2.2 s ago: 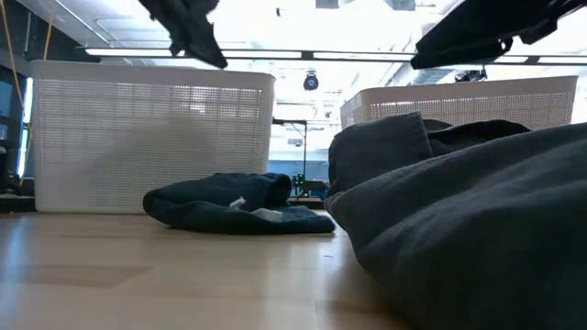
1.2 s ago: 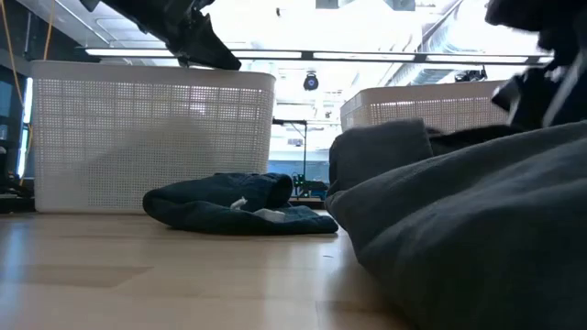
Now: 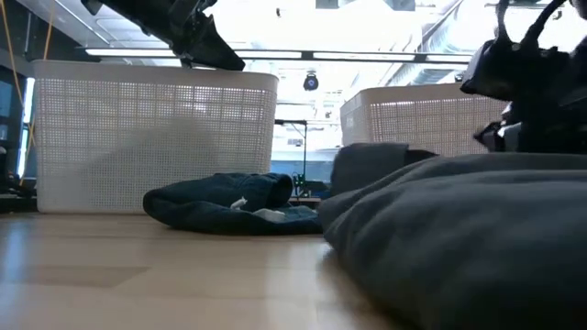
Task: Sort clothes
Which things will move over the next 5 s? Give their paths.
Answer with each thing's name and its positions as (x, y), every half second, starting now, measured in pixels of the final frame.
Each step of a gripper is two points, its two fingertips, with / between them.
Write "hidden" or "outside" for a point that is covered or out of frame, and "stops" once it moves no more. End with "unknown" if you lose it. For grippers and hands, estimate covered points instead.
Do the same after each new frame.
dark gray garment: (472, 235) (454, 116) (438, 64) (451, 124) hidden hidden hidden hidden hidden hidden hidden
white laundry basket: (458, 146) (458, 146) (458, 146) (457, 146) (456, 146) (459, 144) (474, 135) (475, 134) (464, 142) (456, 148) (456, 148)
robot's left gripper: (241, 73)/(242, 71) (241, 70)/(242, 68) (242, 68)/(242, 67) (242, 68)/(243, 66) (242, 67)/(243, 66) (242, 67)/(243, 66) (242, 67)/(243, 66) (245, 60)/(246, 58) (253, 39)/(254, 36) (186, 20)/(180, 15) (144, 139)/(146, 141)
robot's right gripper: (479, 221)/(476, 219) outside (443, 5)/(445, 4) (431, 134)/(435, 132) (448, 145)/(457, 139) (451, 99)/(457, 102) (434, 73)/(439, 82) outside/(436, 8) (461, 112)/(457, 108) (441, 92)/(440, 89) (440, 89)/(438, 86)

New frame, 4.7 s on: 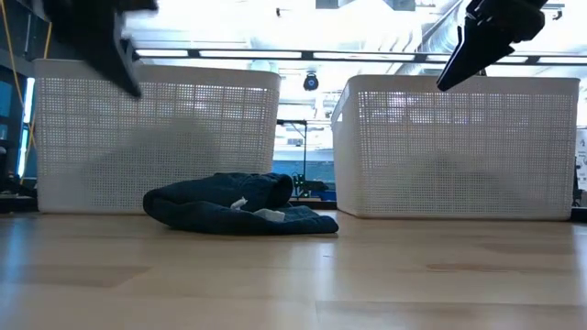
teal garment: hidden hidden hidden hidden hidden hidden (49, 169) (185, 26) hidden hidden hidden
robot's left gripper: (143, 94)/(140, 91) (146, 143)/(148, 144) (144, 71)/(144, 70) outside outside outside outside outside (210, 42)/(210, 42) (174, 167)/(175, 168) (191, 96)/(196, 96)
robot's right gripper: (440, 90)/(439, 86) (439, 88)/(437, 85) (444, 83)/(441, 81) (439, 86)/(438, 82) (427, 87)/(423, 82) (427, 87)/(423, 82) (426, 86)/(424, 82) (434, 69)/(434, 70) (435, 59)/(437, 64) stops

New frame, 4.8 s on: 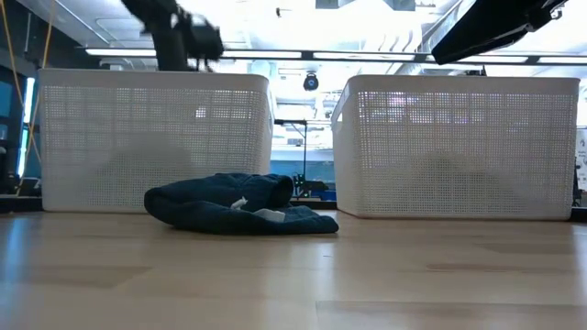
blue denim garment: (238, 204) (238, 204) (238, 204) (239, 205) (246, 207) (308, 163) (384, 108) (429, 75) hidden hidden hidden
robot's left gripper: (183, 134)/(188, 136) (199, 65)/(203, 62) (198, 6)/outside outside outside (186, 2)/outside (189, 18)/(182, 11) (189, 20)/(183, 13) (189, 25)/(183, 20) outside outside
robot's right gripper: (433, 57)/(436, 63) (431, 55)/(435, 61) (374, 54)/(386, 58) (238, 131)/(247, 134) (235, 247)/(241, 238) (289, 187)/(289, 186) (355, 21)/(356, 21) (416, 89)/(417, 88) (420, 165)/(423, 165) (421, 102)/(429, 108) outside

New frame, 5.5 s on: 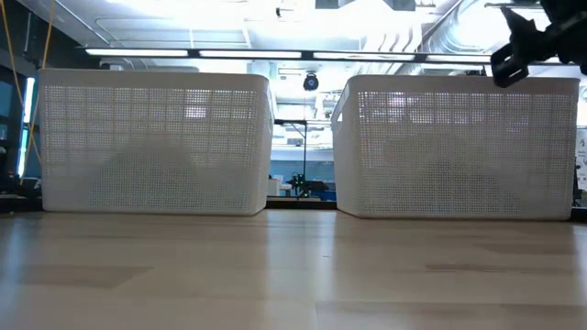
robot's left gripper: outside outside (163, 8)/outside (132, 35)/(123, 28) (137, 75)/(130, 72) (141, 81)/(134, 77) stops
robot's right gripper: outside/(503, 11) (511, 52)/(483, 72) (508, 58)/(482, 78) (504, 59)/(479, 79) stops

